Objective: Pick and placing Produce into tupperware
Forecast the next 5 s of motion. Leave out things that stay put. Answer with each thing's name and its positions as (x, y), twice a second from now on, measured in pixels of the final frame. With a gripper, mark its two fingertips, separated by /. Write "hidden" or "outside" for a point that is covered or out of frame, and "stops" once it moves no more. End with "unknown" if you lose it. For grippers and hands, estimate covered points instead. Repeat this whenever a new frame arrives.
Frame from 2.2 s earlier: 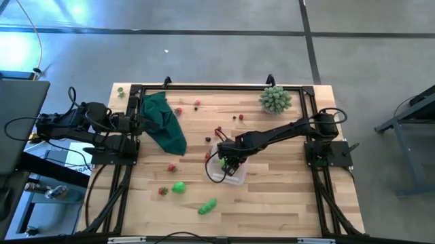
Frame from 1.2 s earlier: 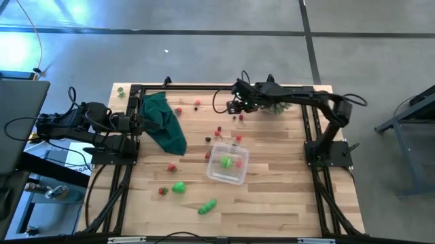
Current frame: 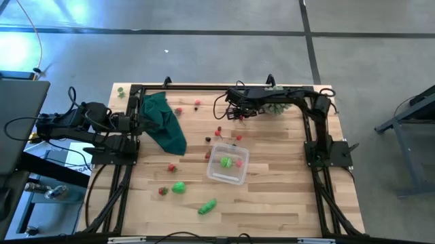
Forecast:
robot's right gripper: (237, 118)/(245, 116) (236, 118)/(244, 117) (236, 119)/(244, 118) (237, 119)/(242, 119) (237, 119)/(241, 119) (237, 119)/(240, 119) (233, 114)/(235, 113) (228, 143)/(231, 141) (228, 156)/(231, 154) (228, 159)/(231, 157) (227, 160)/(232, 156)

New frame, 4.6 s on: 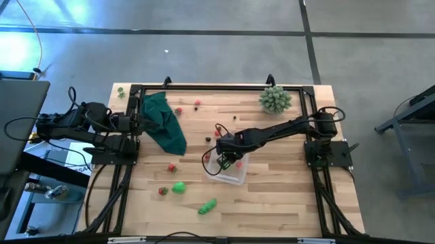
robot's right gripper: (228, 159)/(231, 157) (227, 160)/(231, 156) (229, 133)/(235, 129) (237, 128)/(243, 126) (234, 136)/(240, 136) (236, 136)/(241, 136) (234, 138)/(240, 138) (233, 140)/(239, 139) (234, 141)/(239, 138) (238, 143)/(242, 139) (237, 144)/(240, 140)

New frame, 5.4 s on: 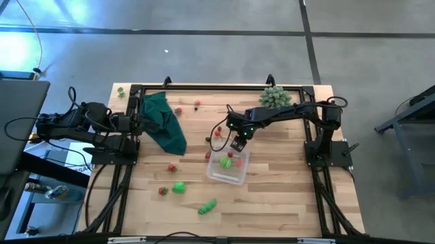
clear plastic container: (228, 164) (228, 164) (228, 164) (228, 164) (228, 164) (228, 164) (228, 164) (228, 165) (230, 167) (232, 170) (233, 171)
robot's right gripper: (238, 145)/(241, 140) (238, 145)/(241, 140) (237, 146)/(239, 142) (238, 145)/(239, 142) (236, 142)/(238, 139) (232, 132)/(234, 129) (236, 156)/(237, 153) (234, 175)/(235, 172) (243, 187)/(243, 184) (243, 182)/(242, 179) (236, 173)/(237, 168)

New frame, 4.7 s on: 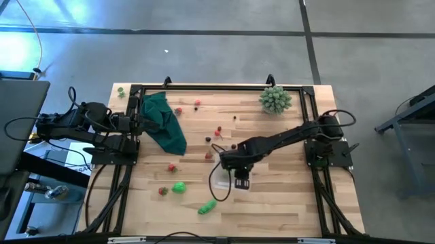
robot's right gripper: (238, 176)/(238, 173) (236, 173)/(237, 168) (237, 172)/(237, 167) (235, 172)/(236, 167) (234, 174)/(235, 166) (227, 136)/(230, 127) (234, 113)/(239, 108) (233, 120)/(237, 115) stops

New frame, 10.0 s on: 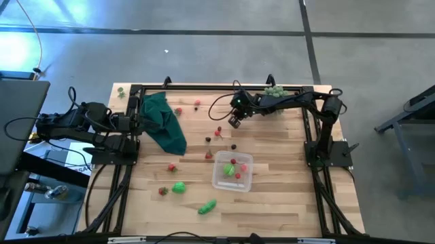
robot's right gripper: (232, 115)/(232, 115) (232, 114)/(234, 112) (231, 115)/(233, 112) (232, 116)/(233, 113) (231, 114)/(232, 113) (226, 109)/(226, 108) (232, 125)/(232, 123) (241, 164)/(242, 162) (239, 171)/(239, 170) (239, 173)/(238, 169) (235, 164)/(235, 159)

